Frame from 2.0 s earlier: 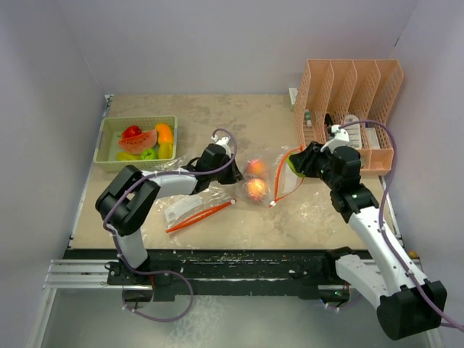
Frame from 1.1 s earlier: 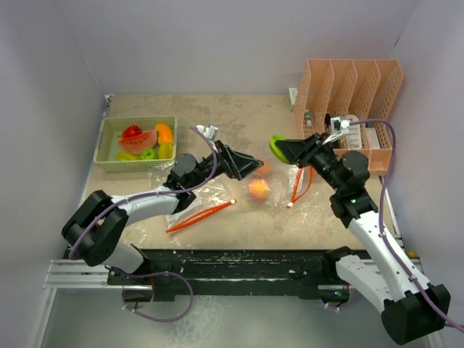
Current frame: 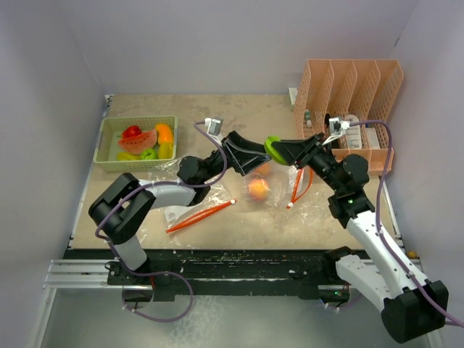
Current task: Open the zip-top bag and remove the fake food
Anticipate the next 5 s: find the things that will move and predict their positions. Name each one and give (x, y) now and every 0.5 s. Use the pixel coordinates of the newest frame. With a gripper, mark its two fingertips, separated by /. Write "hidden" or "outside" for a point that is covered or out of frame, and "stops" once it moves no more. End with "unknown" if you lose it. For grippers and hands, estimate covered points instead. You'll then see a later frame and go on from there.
green toy starfruit: (276, 150) (276, 150) (276, 150) (276, 150) (277, 153) (256, 142) (192, 127) hidden hidden (151, 150) (151, 150)
robot's left gripper: (271, 147)/(271, 156) (273, 148)/(273, 153) (275, 150)/(275, 153) (276, 151)/(276, 154) (275, 152)/(276, 155) (258, 146)/(259, 147) (187, 123)/(194, 120) (148, 155)/(158, 148) (141, 149)/(160, 136) (216, 156)/(237, 154) (243, 173)/(262, 172)
robot's right gripper: (274, 142)/(279, 140) (274, 142)/(278, 140) (273, 143)/(278, 142) (273, 144)/(280, 142) (278, 146)/(287, 146) (286, 146)/(299, 146) (286, 147)/(300, 148) (285, 148)/(299, 149) (286, 151)/(299, 152) (309, 166)/(314, 169) (295, 172)/(298, 173)

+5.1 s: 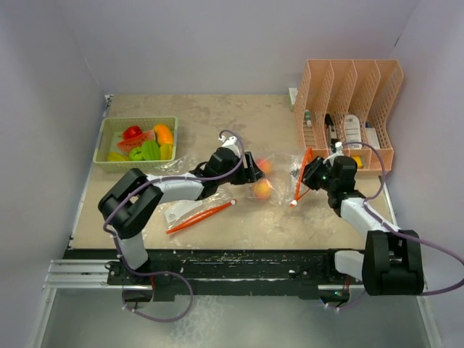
clear zip-top bag with orange zipper: (278, 180) (281, 180) (288, 183) (285, 182) (286, 183) (281, 184) (279, 183) (279, 184) (281, 184) (287, 183) (292, 184)
toy peach: (262, 189) (266, 191) (275, 191) (271, 194) (270, 194) (269, 194) (269, 194) (271, 195) (275, 194) (287, 190) (295, 190)
toy peach: (262, 167) (265, 170) (271, 169) (272, 175) (277, 173) (276, 173) (275, 173) (275, 173) (278, 175) (288, 175) (300, 176)
robot's left gripper: (250, 176)/(264, 175) (264, 178)/(264, 178) (275, 176)/(275, 176) (261, 176)/(277, 180) (258, 182)/(268, 184) (265, 184)/(265, 184) (265, 184)/(265, 184) (265, 183)/(266, 183) (262, 185)/(264, 185) (251, 183)/(253, 183) (253, 183)/(263, 183)
robot's right gripper: (292, 172)/(294, 173) (282, 179)/(284, 181) (278, 176)/(283, 179) (276, 178)/(276, 178) (276, 179)/(279, 180) (281, 182)/(290, 185) (265, 187)/(276, 190) (262, 190)/(272, 193) (268, 192)/(281, 195) (280, 183)/(294, 186) (283, 184)/(298, 187)

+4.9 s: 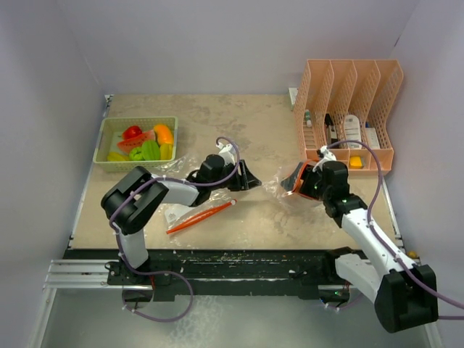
clear zip-top bag with orange zipper: (291, 183) (292, 189) (294, 189) (295, 189) (296, 189) (296, 189) (294, 189) (291, 189) (290, 188) (293, 188) (298, 194)
toy peach: (296, 189) (292, 197) (295, 197) (295, 196) (295, 196) (295, 196) (294, 197) (295, 194) (302, 185) (310, 168) (308, 157)
toy peach: (301, 175) (294, 180) (294, 179) (294, 179) (294, 179) (294, 179) (293, 179) (291, 178) (289, 176) (286, 174) (286, 173)
robot's left gripper: (251, 183)/(261, 183) (266, 191)/(272, 191) (274, 193)/(274, 193) (268, 193)/(278, 193) (270, 190)/(282, 193) (279, 194)/(282, 194) (276, 193)/(276, 193) (268, 189)/(268, 189) (266, 188)/(266, 188) (263, 184)/(263, 184) (248, 151)/(263, 155)
robot's right gripper: (283, 183)/(298, 186) (281, 193)/(296, 197) (282, 193)/(301, 199) (284, 191)/(303, 198) (283, 192)/(303, 199) (284, 192)/(303, 199) (285, 191)/(303, 198) (285, 192)/(300, 198) (290, 185)/(304, 190) (306, 161)/(321, 166) (307, 150)/(323, 153)

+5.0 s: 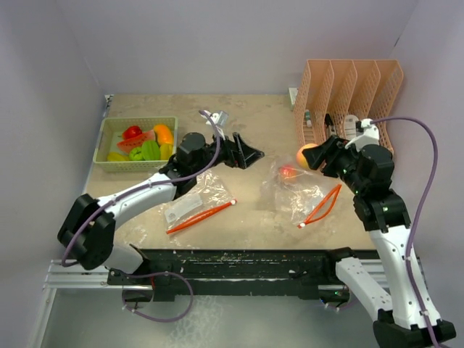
toy peach: (309, 157) (289, 159) (277, 160) (271, 160) (206, 151) (140, 142) (132, 140) (141, 140) (151, 139) stops
robot's left gripper: (248, 149)/(263, 154) (272, 151)/(279, 166) (279, 154)/(285, 168) (268, 150)/(274, 158) (187, 126)/(199, 119) (128, 143)/(137, 130) (118, 151)/(129, 132) (116, 130)/(131, 111) (222, 139)/(243, 134) (269, 171)/(288, 172) (287, 174)/(287, 174)
robot's right gripper: (306, 150)/(321, 153) (282, 152)/(292, 153) (277, 156)/(285, 158) (281, 154)/(292, 157) (286, 157)/(300, 160) (285, 162)/(299, 165) (284, 163)/(298, 166) (289, 167)/(305, 172) (302, 168)/(317, 175) (318, 170)/(334, 178) (313, 174)/(328, 182)

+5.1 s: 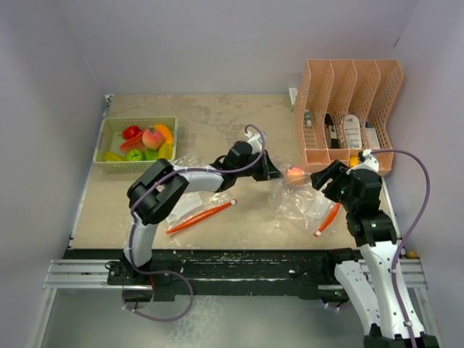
clear zip-top bag with orange zipper: (304, 199) (277, 184) (277, 186) (276, 186) (277, 186) (277, 185) (277, 182) (278, 183) (278, 186) stops
toy peach: (294, 177) (281, 173) (296, 188) (295, 184) (296, 185) (300, 187) (304, 185) (303, 186) (301, 188) stops
robot's left gripper: (282, 175)/(282, 175) (256, 156)/(256, 156) (255, 159)/(255, 159) (255, 161)/(255, 161) (254, 163)/(254, 163) (254, 164)/(254, 164) stops
robot's right gripper: (313, 174)/(328, 182) (312, 182)/(312, 183) (303, 195)/(303, 195) (302, 195)/(303, 196) (300, 201)/(300, 201) (299, 191)/(299, 191) (296, 172)/(308, 178) (300, 169)/(316, 176) (303, 181)/(318, 188) (308, 180)/(321, 188) (312, 193)/(312, 193)

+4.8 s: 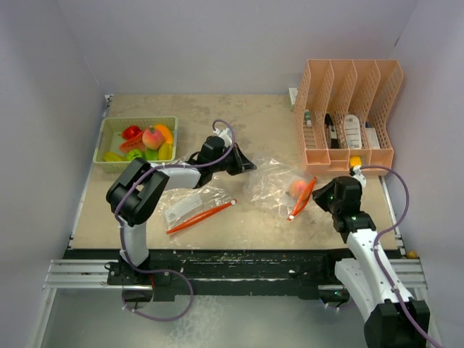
toy peach: (299, 189) (299, 189) (304, 191) (304, 192) (304, 193) (304, 192) (302, 182) (299, 172) (294, 164) (289, 163) (287, 165)
robot's left gripper: (256, 167)/(256, 167) (256, 166)/(256, 166) (256, 167)/(256, 167) (256, 167)/(256, 167) (256, 168)/(256, 168) (256, 168)/(256, 168) (254, 169)/(259, 167) (252, 159)/(265, 158) (277, 160)/(282, 177) (279, 153)/(287, 170) (286, 158)/(292, 172)
robot's right gripper: (314, 192)/(315, 193) (297, 197)/(297, 198) (299, 179)/(303, 182) (301, 174)/(314, 180) (298, 181)/(312, 187) (300, 182)/(312, 187) (307, 174)/(320, 180) (310, 157)/(322, 163) (292, 153)/(300, 159) (288, 154)/(296, 159) (288, 155)/(295, 160)

